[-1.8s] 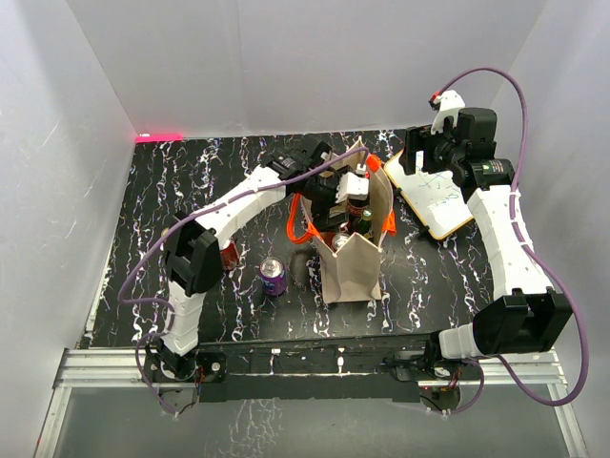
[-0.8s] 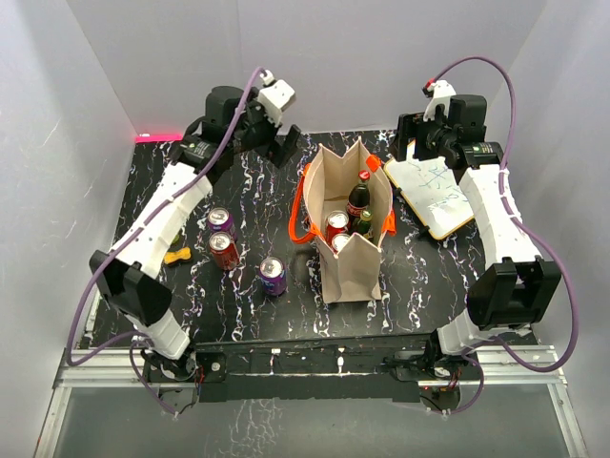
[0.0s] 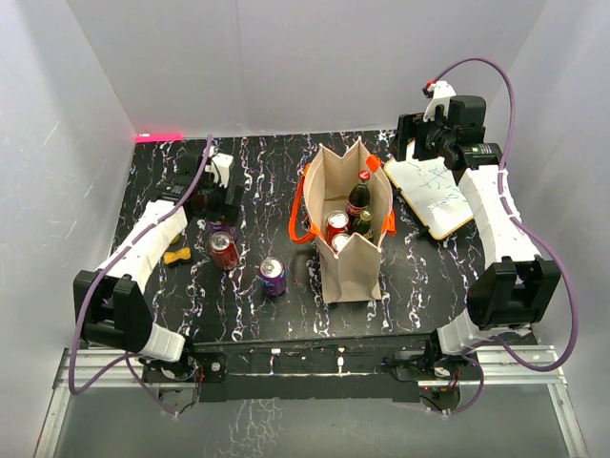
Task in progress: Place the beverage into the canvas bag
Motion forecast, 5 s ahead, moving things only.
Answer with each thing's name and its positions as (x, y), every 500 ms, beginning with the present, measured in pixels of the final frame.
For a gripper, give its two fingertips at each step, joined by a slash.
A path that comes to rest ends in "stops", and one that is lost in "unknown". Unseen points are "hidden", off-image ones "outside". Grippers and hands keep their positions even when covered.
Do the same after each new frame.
purple soda can: (222, 225) (222, 225) (222, 225) (228, 222) (267, 182) (310, 158) (333, 178) (335, 186) (336, 190) (336, 195) (335, 199)
robot's left gripper: (204, 211)/(236, 219) (209, 219)/(238, 224) (210, 220)/(234, 223) (215, 217)/(236, 221) (236, 143)/(256, 152) (298, 139)/(311, 160) (325, 162)/(334, 181) (329, 171)/(336, 190) (331, 172)/(337, 192) (334, 183)/(337, 202) (334, 188)/(335, 207)

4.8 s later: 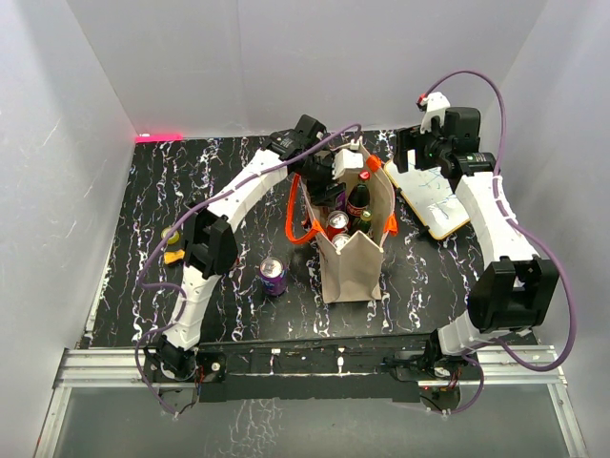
robot's left gripper: (334, 186)/(335, 206) (334, 193)/(334, 212) (334, 194)/(334, 213) (333, 197)/(331, 215) (333, 199)/(328, 218) (336, 202)/(329, 221) (337, 202)/(330, 221) (340, 198)/(333, 223) (341, 196)/(334, 224) (340, 181)/(336, 212) (330, 146)/(337, 182)
robot's right gripper: (396, 158)/(426, 151) (396, 157)/(427, 149) (396, 157)/(427, 149) (382, 148)/(409, 139) (367, 146)/(387, 137) (358, 149)/(379, 139) (361, 153)/(382, 144) (363, 153)/(385, 144) (363, 153)/(385, 144) (363, 153)/(386, 144) (366, 149)/(389, 140)

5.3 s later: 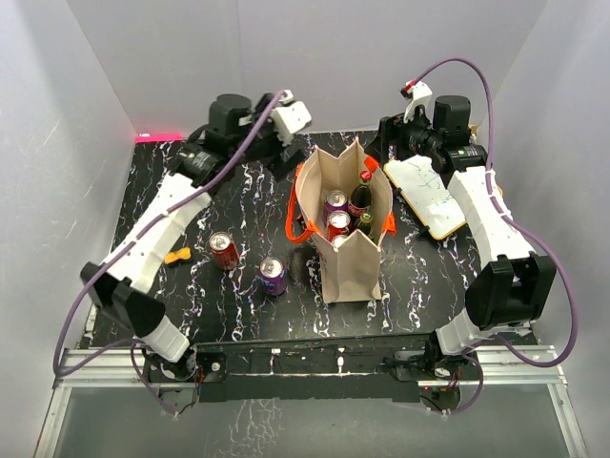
red cola can: (224, 251) (224, 251) (228, 235) (233, 219) (238, 202) (292, 143) (329, 163) (338, 169) (338, 173) (340, 177) (348, 179)
robot's left gripper: (279, 125)/(301, 159) (224, 206)/(250, 228) (211, 231)/(237, 250) (211, 242)/(234, 257) (222, 201)/(239, 213) (272, 124)/(289, 139) (319, 152)/(331, 169) (324, 155)/(336, 172) (328, 166)/(338, 184) (329, 162)/(342, 178) (340, 160)/(352, 177)
robot's right gripper: (366, 148)/(390, 139) (367, 148)/(390, 140) (367, 148)/(391, 141) (368, 150)/(392, 143) (368, 150)/(392, 143) (365, 153)/(386, 146) (367, 158)/(380, 154) (367, 164)/(376, 161) (372, 163)/(375, 162) (376, 163)/(379, 162) (381, 165)/(384, 164)

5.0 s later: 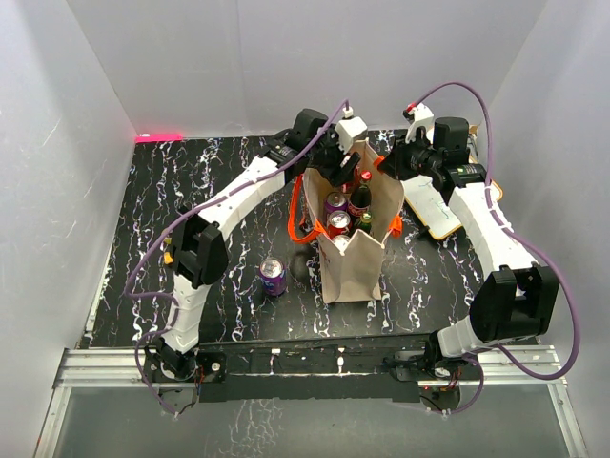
red cola can: (348, 178) (351, 184) hidden hidden hidden (354, 194) stops
robot's left gripper: (340, 160)/(352, 176) (344, 166)/(355, 182) (344, 177)/(354, 193) (344, 184)/(354, 199) (345, 175)/(359, 195) (343, 145)/(357, 168) (337, 136)/(346, 154) (334, 152)/(340, 167) (287, 175)/(295, 195) (266, 250)/(270, 279) (273, 256)/(276, 287)

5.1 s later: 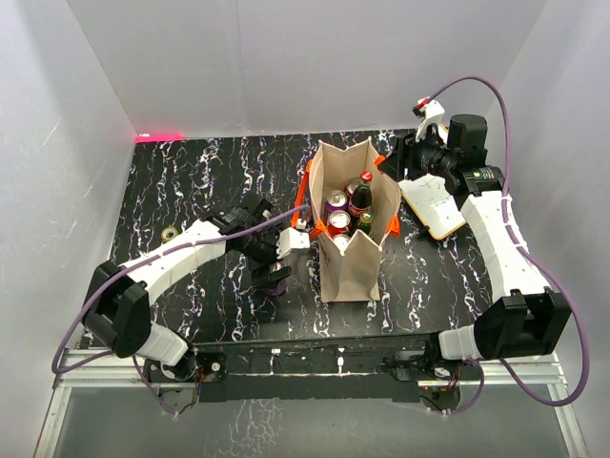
purple soda can: (274, 278) (277, 267) (290, 190) (333, 190) (345, 215) (346, 230) (347, 235) (347, 240) (349, 246) hidden hidden
robot's left gripper: (274, 261)/(276, 289) (276, 254)/(279, 275) (279, 177)/(290, 203) (325, 172)/(336, 191) (340, 199)/(348, 217) (342, 212)/(347, 229) (345, 230)/(347, 246) (347, 238)/(347, 254) (352, 246)/(349, 263) (353, 255)/(347, 273) (352, 257)/(346, 275)
robot's right gripper: (380, 165)/(393, 159) (381, 167)/(395, 160) (379, 192)/(388, 176) (362, 228)/(366, 211) (361, 247)/(362, 240) (368, 257)/(368, 254) (372, 262)/(372, 259) (370, 261)/(370, 258) (371, 255)/(372, 252) stops

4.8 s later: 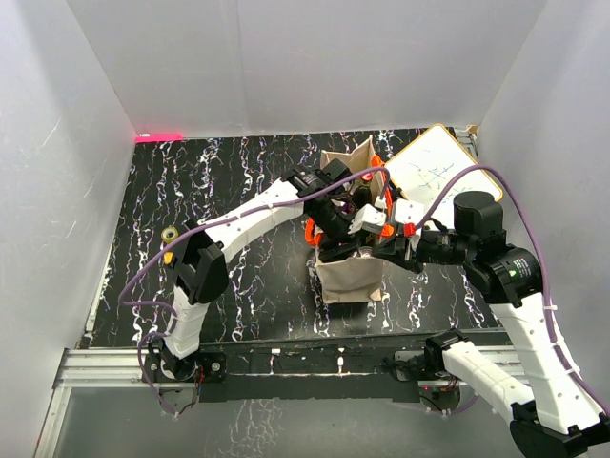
robot's left gripper: (353, 256)/(347, 274) (353, 259)/(342, 278) (355, 259)/(344, 278) (355, 257)/(346, 275) (354, 256)/(345, 274) (354, 256)/(345, 274) (355, 257)/(346, 274) (356, 257)/(348, 274) (357, 259)/(346, 276) (360, 266)/(344, 282) (360, 269)/(342, 285)
robot's right gripper: (371, 252)/(371, 249) (372, 254)/(372, 251) (368, 267)/(369, 256) (364, 267)/(366, 247) (362, 261)/(365, 242) (362, 260)/(362, 247) (368, 263)/(368, 250) (369, 265)/(368, 252) (369, 259)/(369, 255) (372, 263)/(372, 259) (371, 264)/(372, 260)

